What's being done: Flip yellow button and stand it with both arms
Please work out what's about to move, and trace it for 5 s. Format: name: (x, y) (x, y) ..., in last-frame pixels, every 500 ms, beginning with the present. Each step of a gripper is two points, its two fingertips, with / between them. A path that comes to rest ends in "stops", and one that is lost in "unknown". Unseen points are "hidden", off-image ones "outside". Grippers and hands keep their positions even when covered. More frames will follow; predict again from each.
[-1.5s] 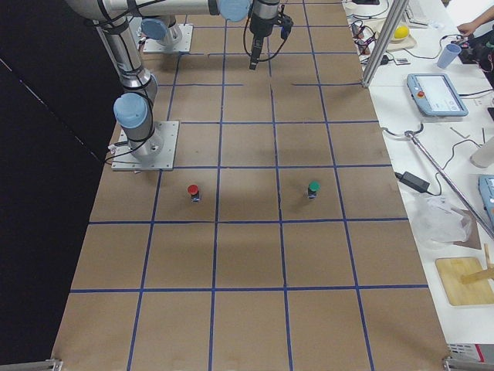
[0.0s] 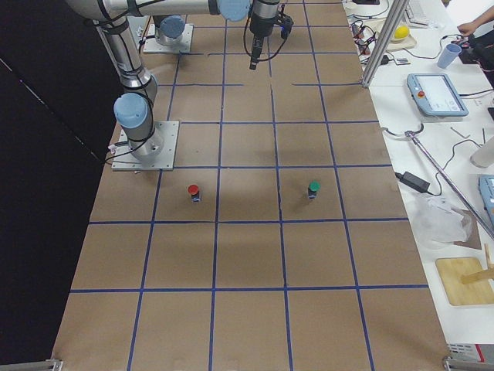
robot's left gripper: outside outside outside/(249, 3) (250, 1)/(250, 8) (251, 4)/(251, 11) (251, 7)/(250, 12) (251, 7)/(251, 11) (253, 5)/(252, 8) (261, 9)/(259, 10) (264, 19)/(262, 17) (260, 23)/(259, 18)
robot's right gripper: (255, 55)/(252, 69) (254, 55)/(252, 69) (254, 55)/(251, 69) (254, 55)/(251, 69) (255, 55)/(253, 69) (256, 56)/(253, 71) (258, 56)/(251, 70) (261, 51)/(249, 64) (264, 38)/(247, 50) (264, 32)/(246, 44) (267, 27)/(248, 37)

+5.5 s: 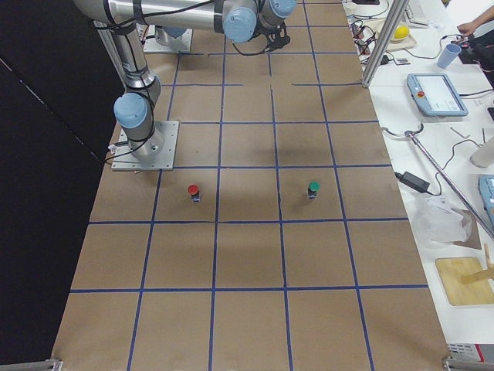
robot's left gripper: (257, 24)/(257, 18) (259, 31)/(259, 24) (261, 35)/(261, 27) (264, 36)/(264, 28) (264, 36)/(263, 27) (263, 35)/(263, 27) (263, 34)/(262, 26) (262, 34)/(262, 25) (262, 34)/(262, 25) (261, 27)/(262, 7) (249, 3)/outside
robot's right gripper: (268, 30)/(248, 39) (269, 31)/(248, 39) (267, 31)/(246, 38) (271, 34)/(251, 41) (274, 36)/(254, 43) (277, 36)/(257, 43) (277, 35)/(258, 42) (273, 37)/(261, 41) (272, 38)/(263, 41) (273, 38)/(264, 41) (280, 47)/(271, 52)

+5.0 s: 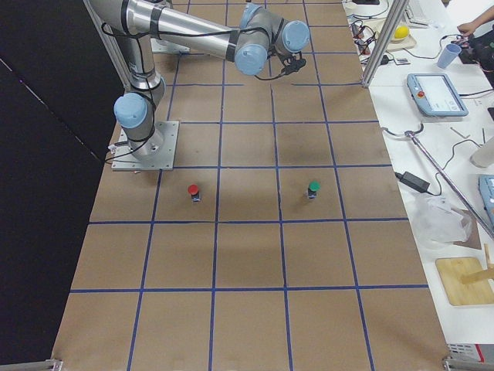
yellow push button: hidden hidden (269, 122) (270, 139) (272, 160) (269, 175) (267, 182) (264, 184) (261, 186) stops
robot's left gripper: (248, 1)/outside outside outside outside outside stops
robot's right gripper: (279, 49)/(271, 54) (272, 80)/(267, 88) (276, 109)/(274, 117) (282, 136)/(279, 144) (279, 157)/(273, 163) (275, 175)/(267, 179) (276, 185)/(267, 189) (271, 190)/(262, 192) (267, 189)/(257, 192) (267, 189)/(255, 192) (271, 187)/(253, 192)

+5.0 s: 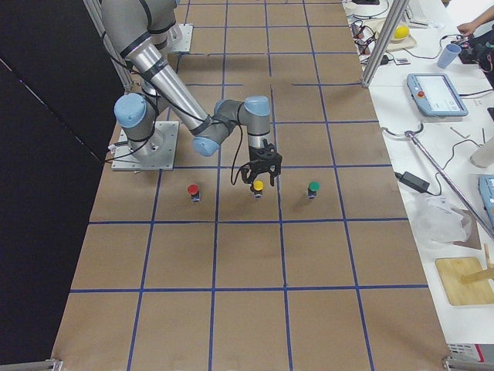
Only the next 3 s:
robot's right gripper: (272, 187)/(253, 192) (283, 175)/(262, 182) (292, 133)/(277, 144) (275, 84)/(267, 98) (253, 60)/(251, 75) (247, 53)/(245, 69) (247, 53)/(246, 68)

